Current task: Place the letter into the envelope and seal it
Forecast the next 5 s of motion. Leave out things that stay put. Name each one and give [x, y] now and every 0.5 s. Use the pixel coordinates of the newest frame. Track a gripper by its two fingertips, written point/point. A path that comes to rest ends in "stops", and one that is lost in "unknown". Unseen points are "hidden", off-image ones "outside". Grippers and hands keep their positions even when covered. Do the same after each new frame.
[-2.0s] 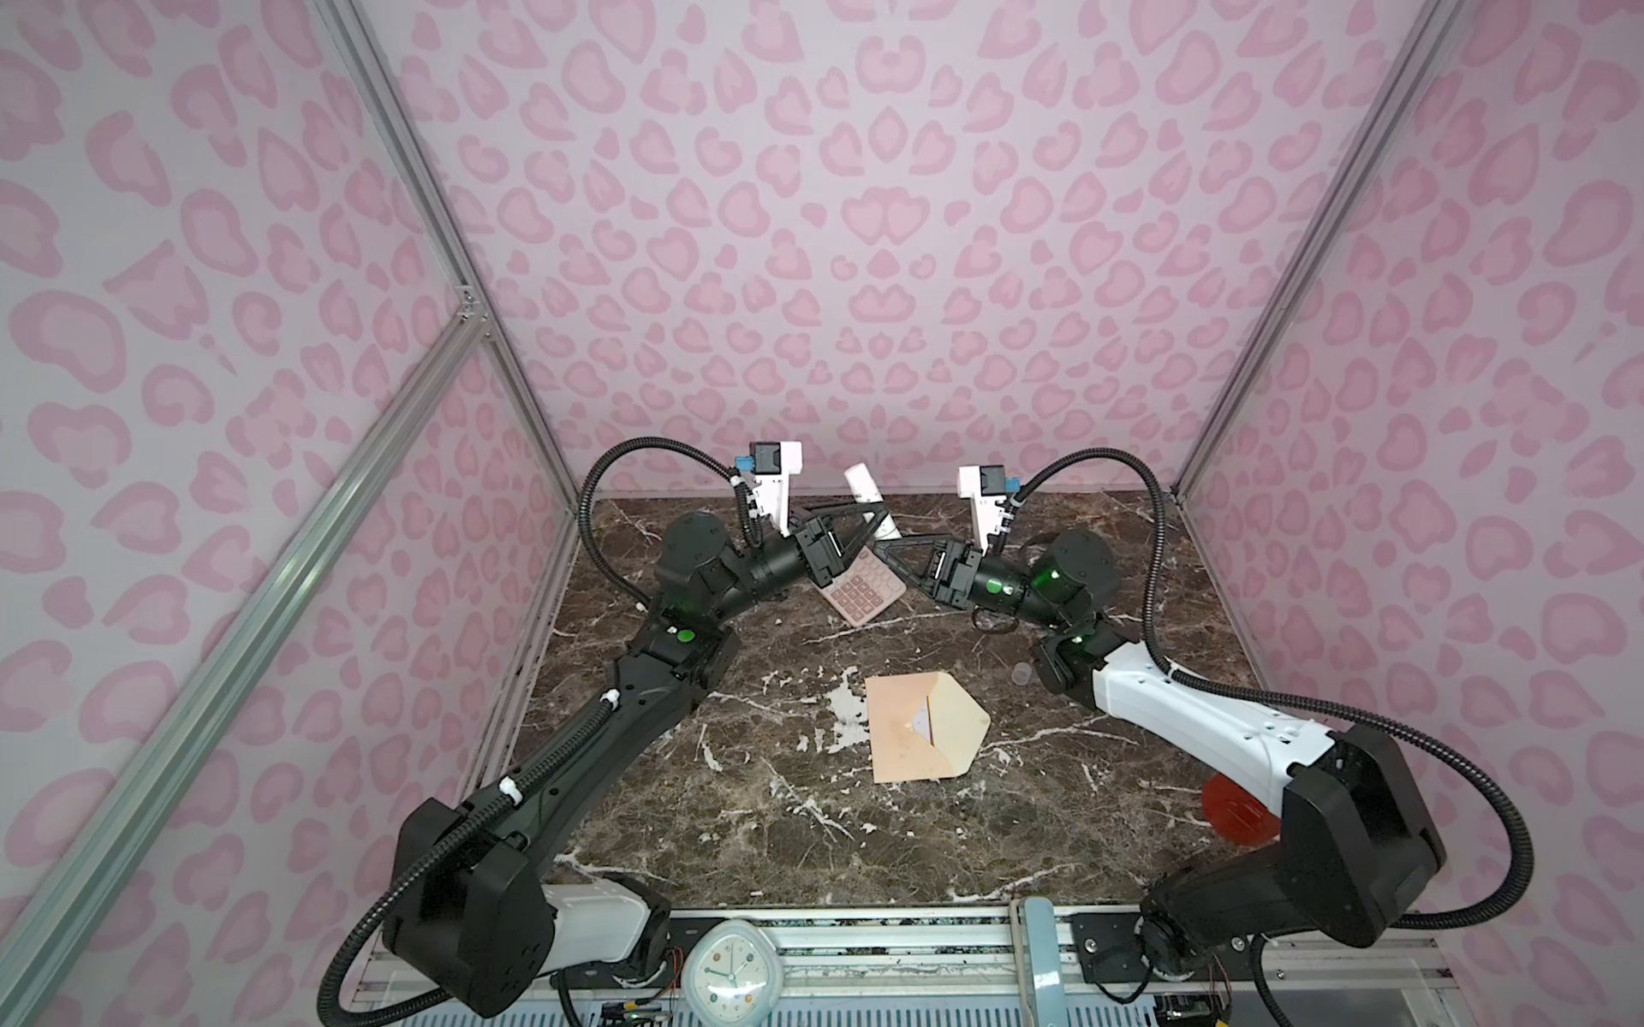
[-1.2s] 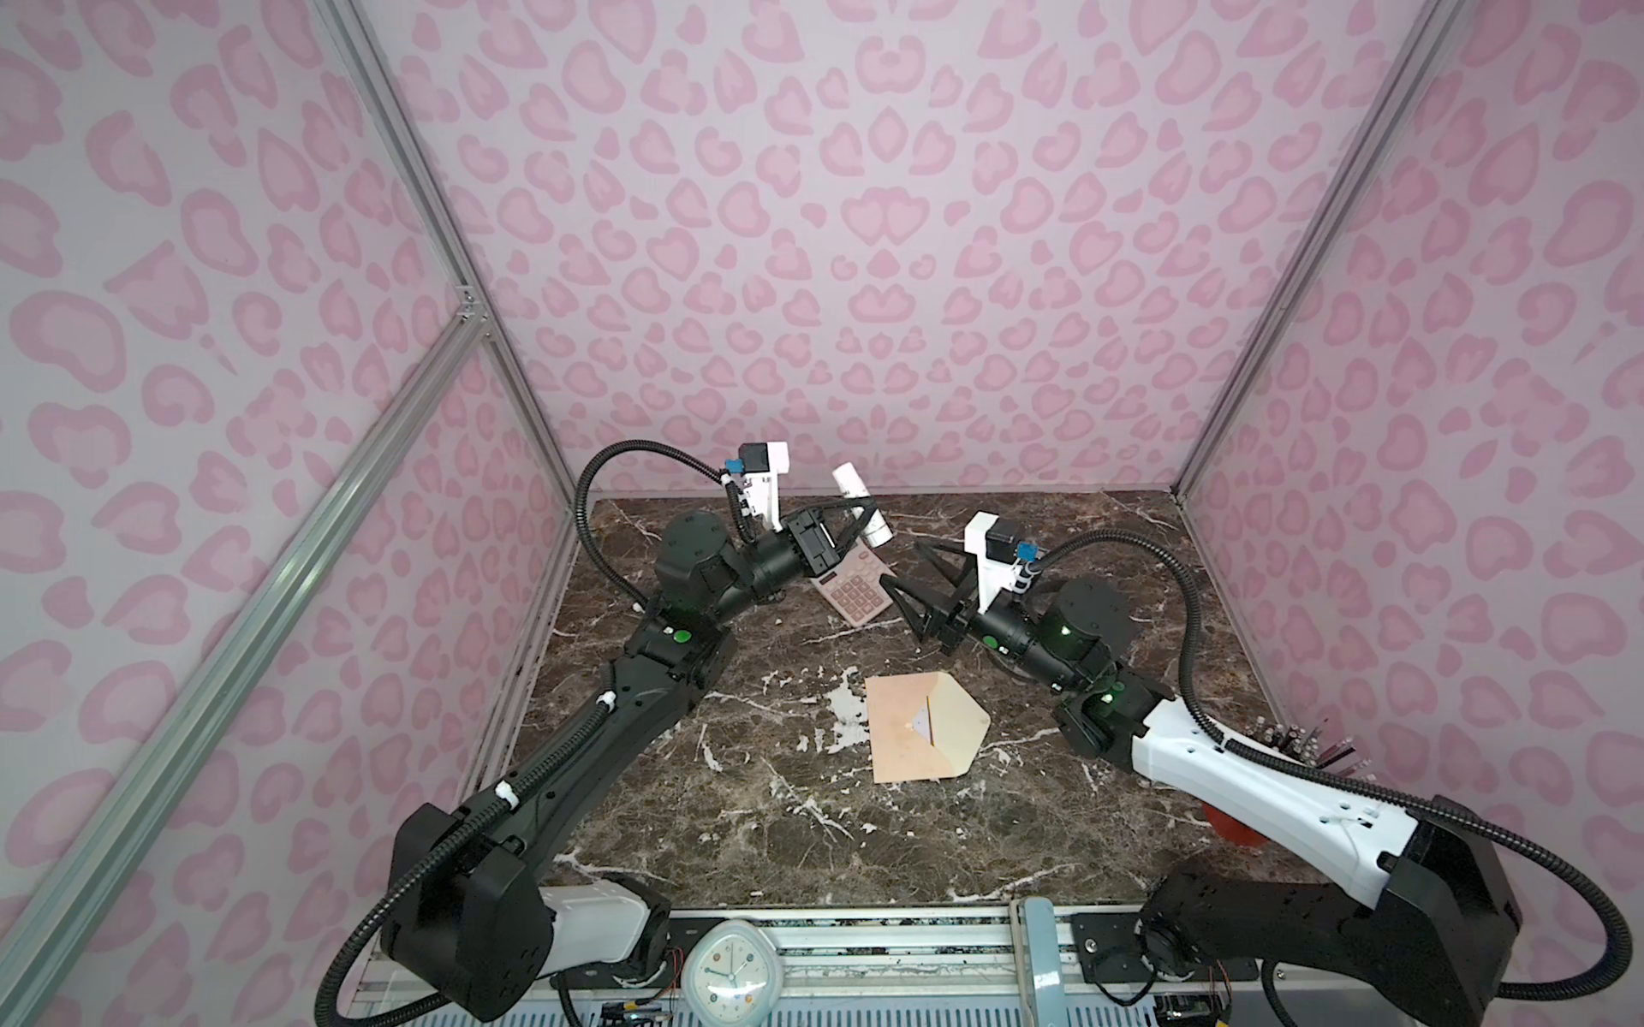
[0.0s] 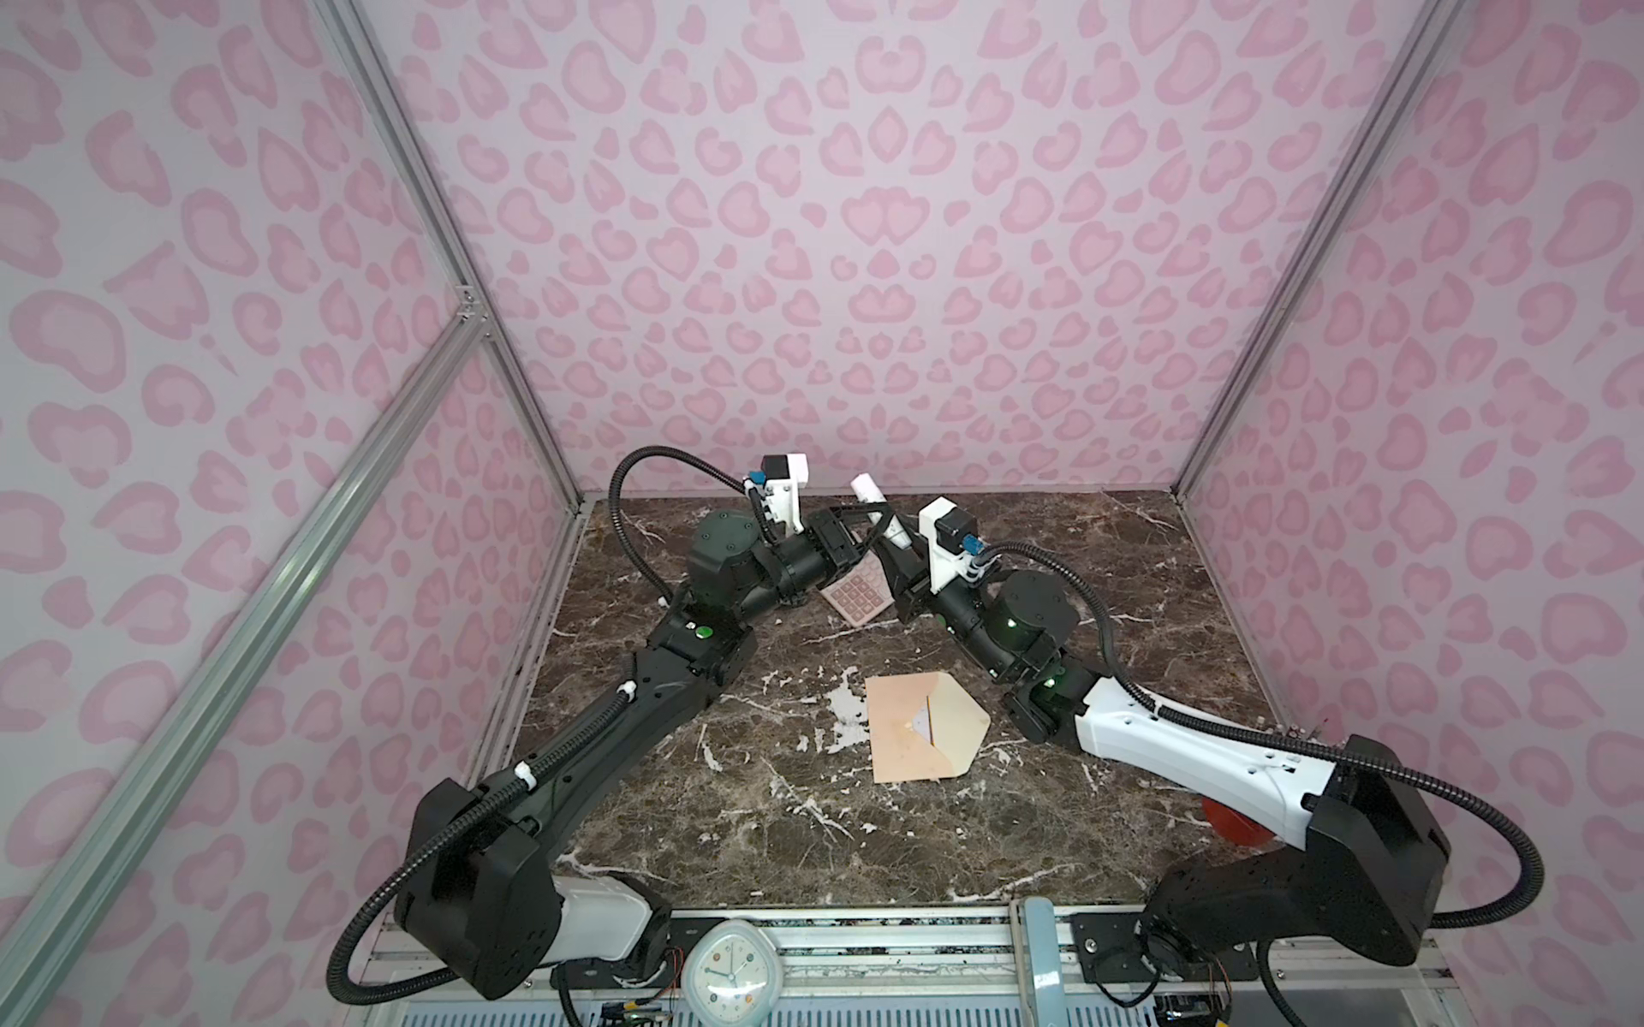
white glue stick: [881, 511] [891, 508] [922, 530] [940, 555] [952, 588] [945, 665] [925, 703] stops
robot's left gripper: [885, 518]/[890, 513] [894, 524]/[903, 515] [891, 530]/[901, 516] [871, 535]/[885, 519] [831, 639]/[853, 634] [855, 693]/[864, 691] [876, 702]/[876, 702] stops
robot's right gripper: [872, 529]/[892, 515] [888, 522]/[899, 515] [921, 549]/[933, 541] [941, 560]/[953, 554] [951, 605]/[964, 602] [942, 678]/[955, 676] [924, 707]/[938, 706] [910, 710]/[923, 708] stops

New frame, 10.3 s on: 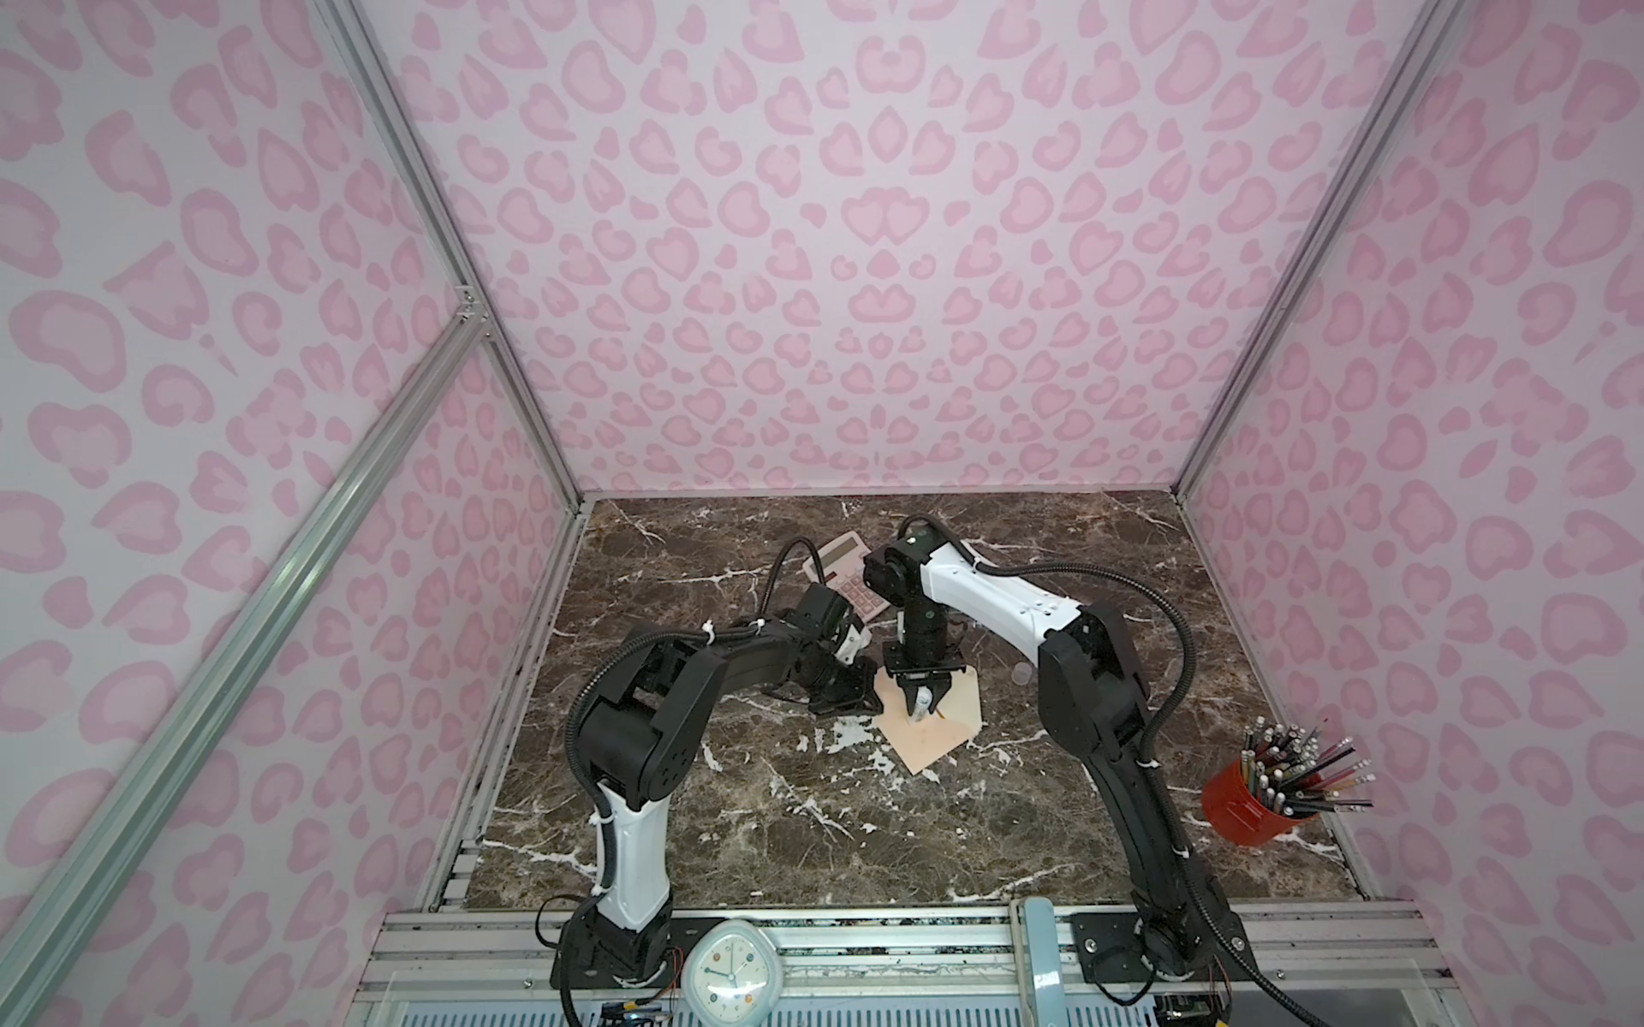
white glue stick: [922, 693] [931, 686] [942, 676] [931, 675] [915, 682] [914, 688] [915, 688] [916, 686] [922, 676] [939, 670] [937, 649]
robot's right gripper: [916, 712]/[929, 711] [917, 698]/[930, 698] [932, 685]/[945, 685] [913, 689]/[927, 689] [903, 698]/[916, 698] [903, 703]/[916, 703] [905, 703]/[919, 703] [908, 701]/[921, 701] [911, 688]/[925, 688] [927, 685]/[941, 686] [929, 659]/[941, 660]

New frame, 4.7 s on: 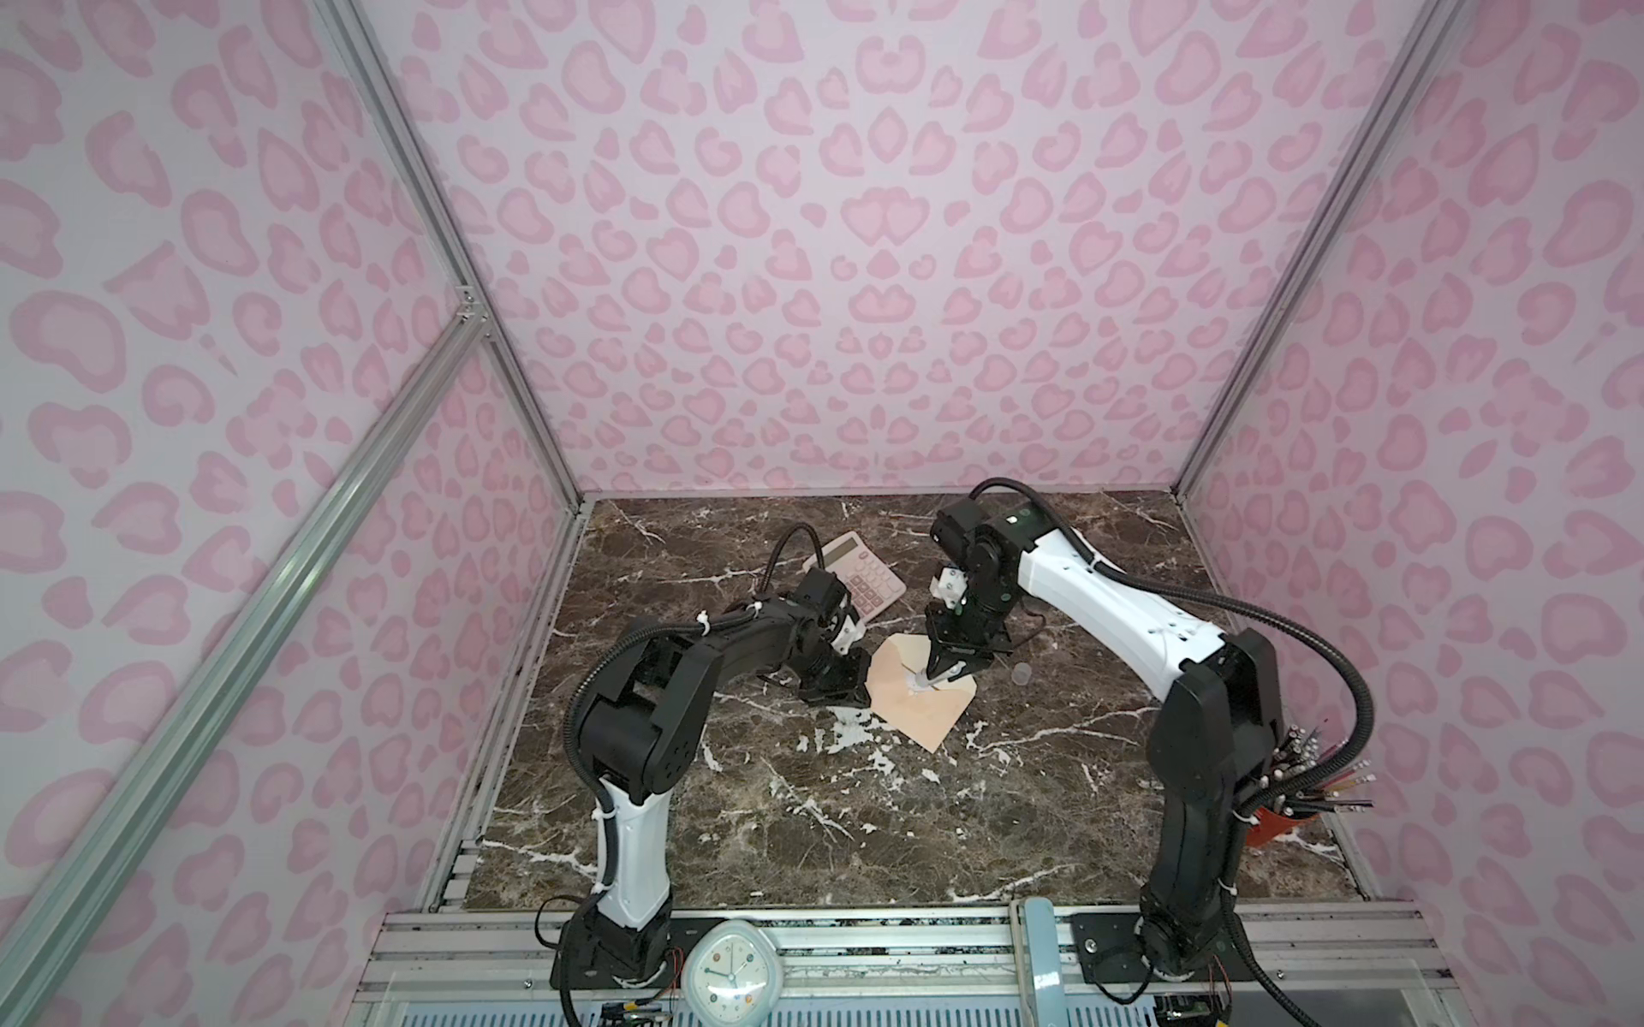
white glue stick: [948, 670] [936, 636] [963, 608] [975, 567] [967, 532] [958, 534] [950, 538] [941, 544] [935, 540] [935, 529] [914, 553]
robot's left gripper: [869, 698]/[869, 698] [868, 675]/[870, 675] [868, 652]/[892, 648] [911, 561]/[939, 546] [939, 531]/[960, 512] [953, 519]/[961, 510] [952, 520]/[958, 515] [941, 528]/[950, 525] [937, 530]/[951, 524] [949, 541]/[959, 536] [928, 535]/[936, 531]
robot's right gripper: [932, 676]/[945, 678] [937, 638]/[948, 639] [962, 618]/[974, 618] [968, 564]/[978, 564] [957, 538]/[967, 538] [946, 543]/[956, 542] [936, 556]/[955, 552] [938, 577]/[949, 574] [932, 575]/[941, 574] [932, 565]/[940, 565] [934, 577]/[955, 575]

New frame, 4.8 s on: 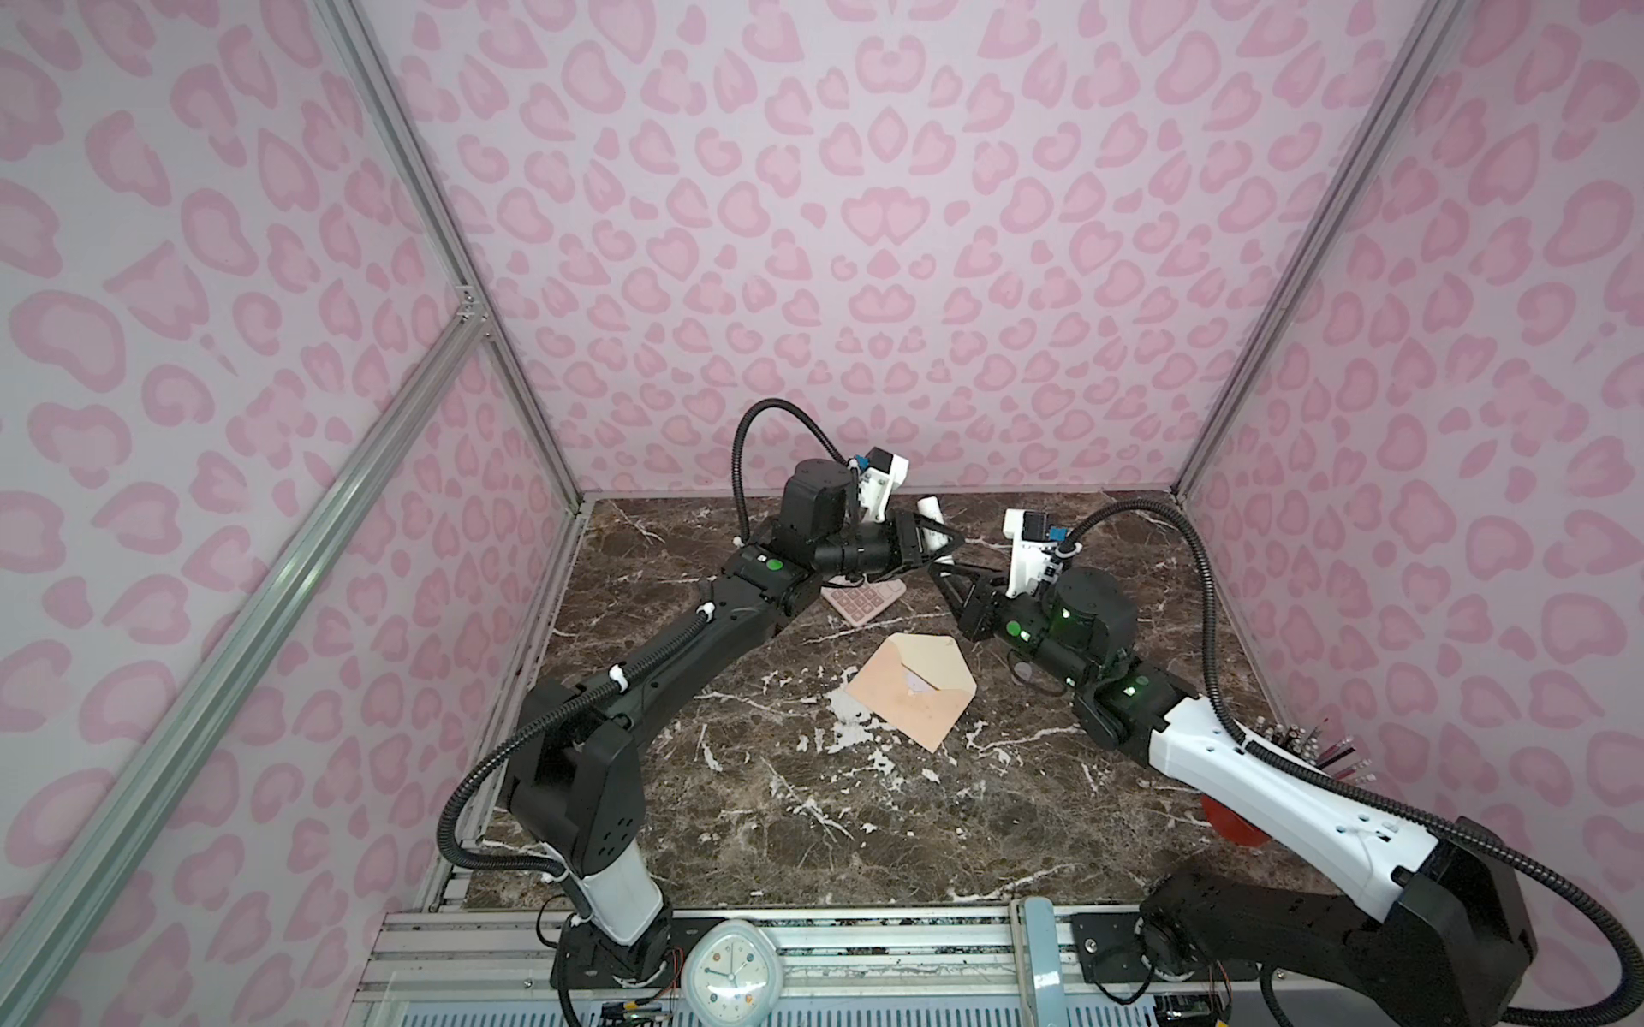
white glue stick: [932, 529] [878, 601] [860, 659] stops
robot's left gripper: [949, 538]/[956, 534] [889, 576]/[899, 571] [864, 661]/[875, 656] [866, 675]/[875, 669] [861, 664]/[871, 658] [856, 662]/[866, 656] [855, 659]/[865, 653] [855, 657]/[865, 651] [853, 660]/[863, 654] [860, 658]/[870, 653] [867, 662]/[877, 656]
robot's right gripper: [933, 567]/[941, 566] [967, 572]/[993, 577] [954, 600]/[973, 605] [946, 634]/[969, 640] [955, 697]/[971, 700] [934, 676]/[955, 678] [936, 671]/[960, 672] [944, 700]/[968, 701] [938, 736]/[963, 738] [965, 672]/[982, 677] [982, 676]/[1003, 683]

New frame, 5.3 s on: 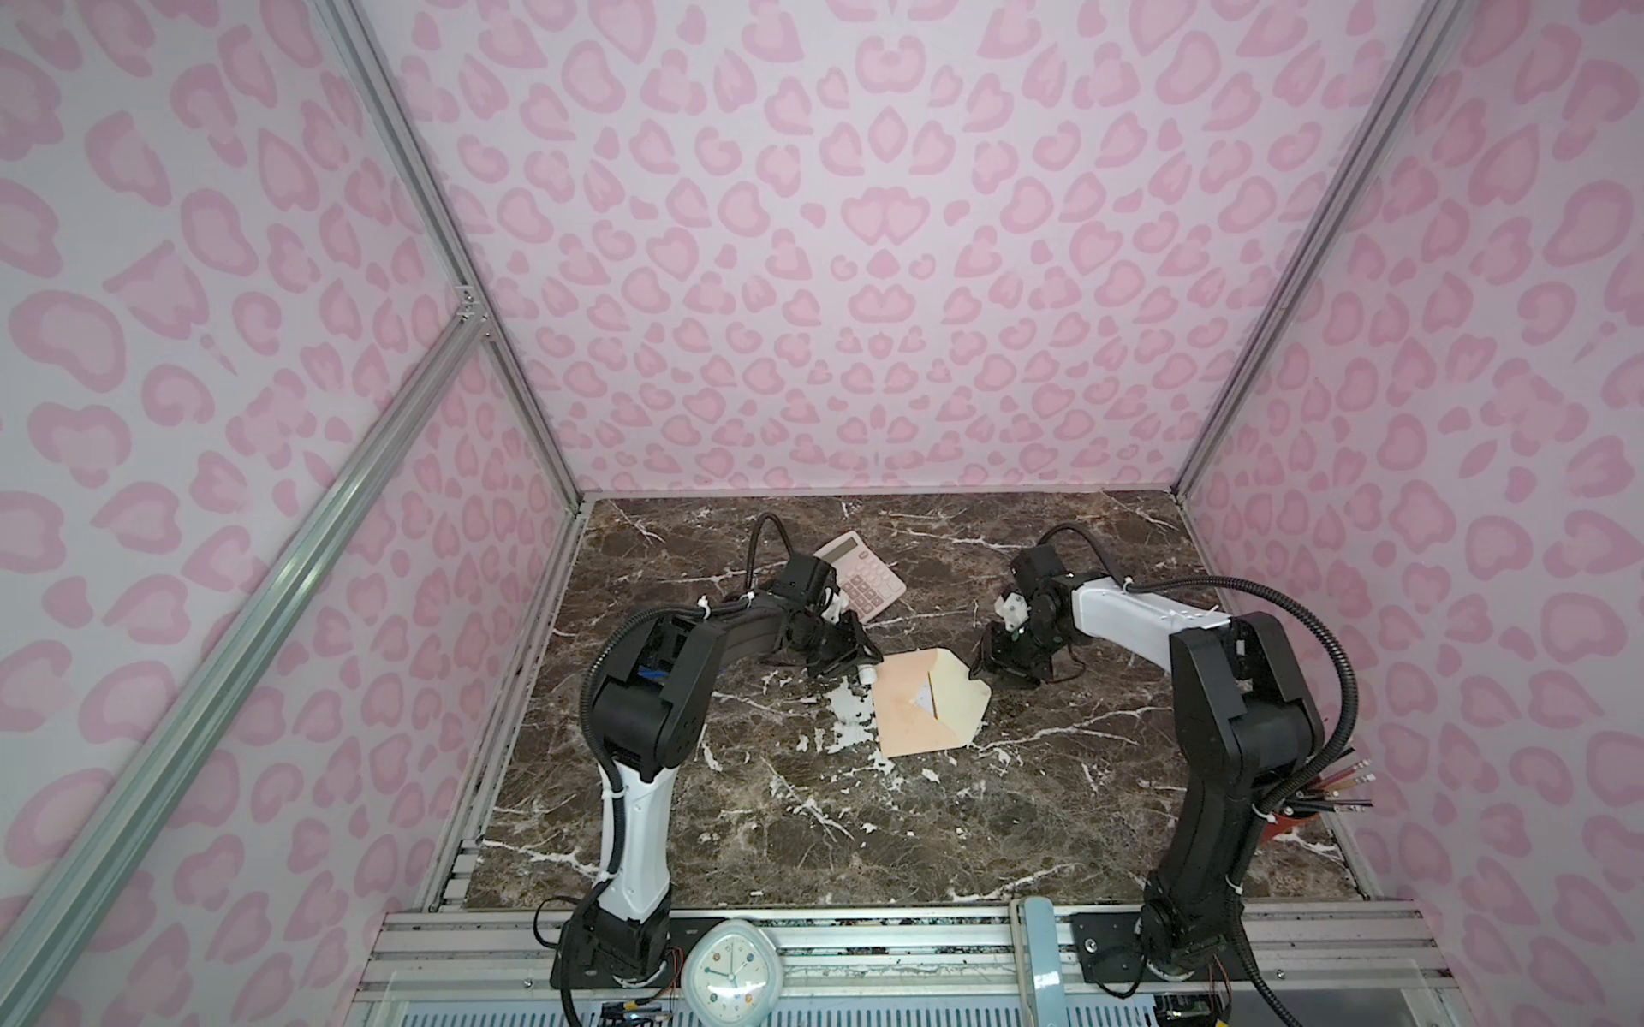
robot's right gripper: [971, 676]/[994, 685] [973, 683]/[998, 694] [972, 686]/[997, 700] [962, 679]/[981, 692] [935, 685]/[956, 697] [926, 687]/[946, 699] [919, 683]/[936, 696] [925, 693]/[931, 697] [922, 705]/[929, 707] [919, 717]/[926, 718] [917, 722]/[924, 722]

